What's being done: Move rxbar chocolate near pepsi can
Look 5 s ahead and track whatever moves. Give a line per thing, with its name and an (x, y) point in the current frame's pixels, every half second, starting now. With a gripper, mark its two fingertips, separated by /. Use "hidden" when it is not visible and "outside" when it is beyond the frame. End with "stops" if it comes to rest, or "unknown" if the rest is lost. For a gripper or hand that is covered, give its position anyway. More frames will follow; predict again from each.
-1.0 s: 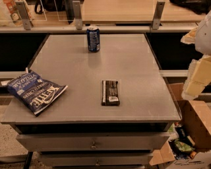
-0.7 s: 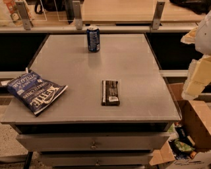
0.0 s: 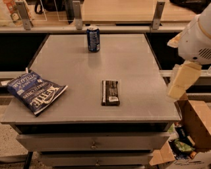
black rxbar chocolate bar: (110, 93) (110, 93) (110, 93) (110, 93) (110, 93) (110, 93) (110, 93) (110, 95) (111, 95) (110, 92) (107, 84)
robot gripper: (171, 100)/(169, 44) (148, 103)/(149, 55) (130, 110)/(133, 64) (120, 111)/(121, 67) (114, 112)/(113, 69) (112, 112)/(111, 73) (111, 112)/(108, 77) (107, 105)/(106, 82) (108, 104)/(107, 83) (107, 101)/(106, 80) (105, 92)/(104, 72)

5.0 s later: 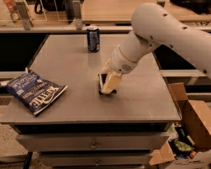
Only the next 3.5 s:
black rxbar chocolate bar: (107, 84) (107, 71) (107, 60) (107, 56) (106, 53) (106, 52) stops
robot gripper: (105, 92)/(104, 72) (104, 79)/(105, 61) (104, 66)/(106, 51) (103, 60)/(108, 49) (101, 57)/(108, 47) (99, 56)/(107, 46) (98, 54)/(106, 46) (98, 52)/(106, 45)

